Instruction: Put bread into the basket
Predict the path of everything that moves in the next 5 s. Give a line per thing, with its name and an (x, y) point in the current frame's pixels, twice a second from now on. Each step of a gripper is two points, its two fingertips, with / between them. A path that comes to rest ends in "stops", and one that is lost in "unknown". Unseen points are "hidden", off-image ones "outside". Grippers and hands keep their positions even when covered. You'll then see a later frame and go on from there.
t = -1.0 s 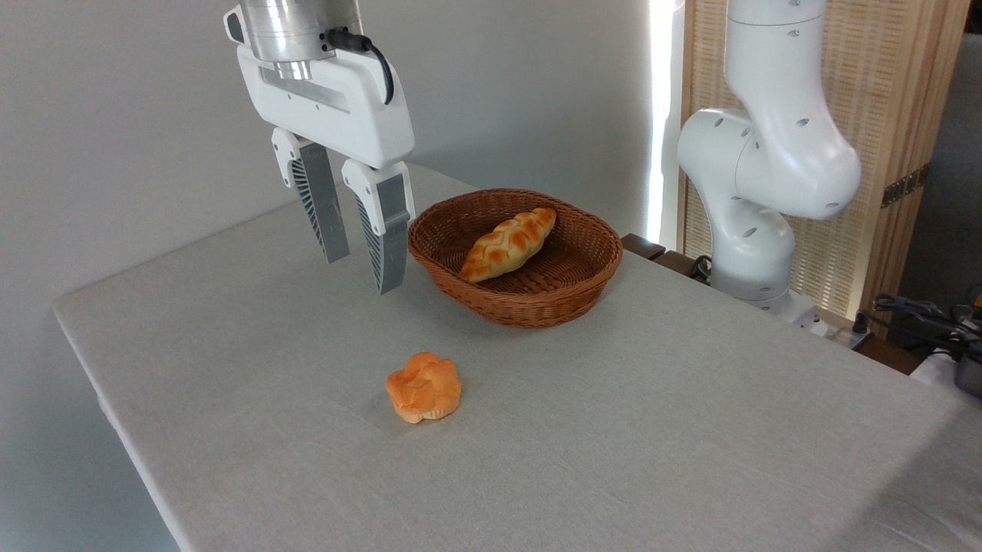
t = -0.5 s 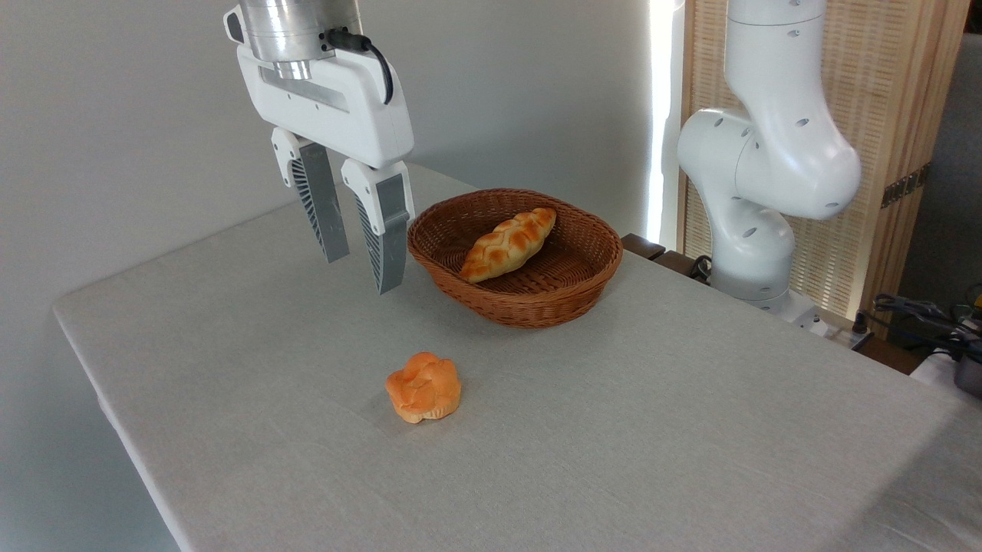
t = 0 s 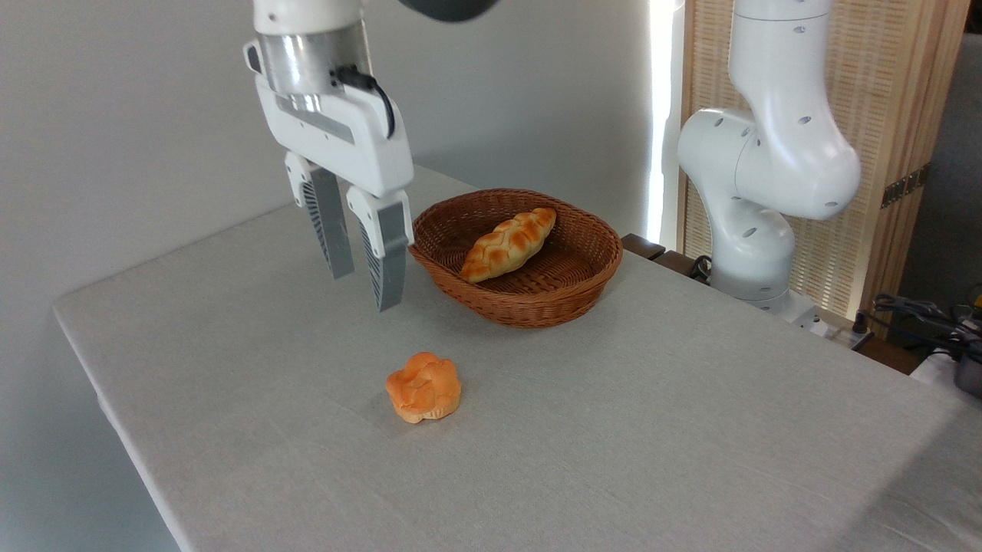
round orange bread roll: (424, 388) (424, 388) (420, 386) (418, 385) (420, 386) (424, 369) (432, 281) (493, 213) (525, 245) (535, 270) (539, 278)
robot gripper: (342, 274)/(390, 307) (391, 327)/(437, 360) (402, 355)/(443, 385) (410, 374)/(444, 398) (415, 376)/(438, 393) (420, 361)/(434, 371) (428, 269)/(441, 278) (489, 204)/(499, 210) (519, 239)/(528, 245) (516, 241)/(537, 258) (478, 213)/(509, 239)

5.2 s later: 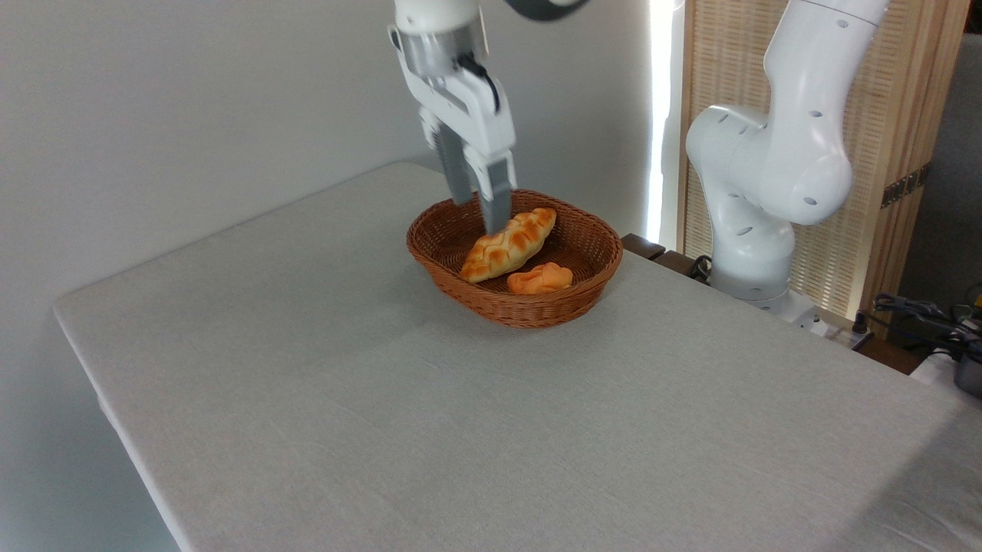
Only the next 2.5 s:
robot gripper: (463, 202)/(497, 232) (384, 224)/(421, 261) (337, 239)/(378, 280) (338, 242)/(382, 281) stops

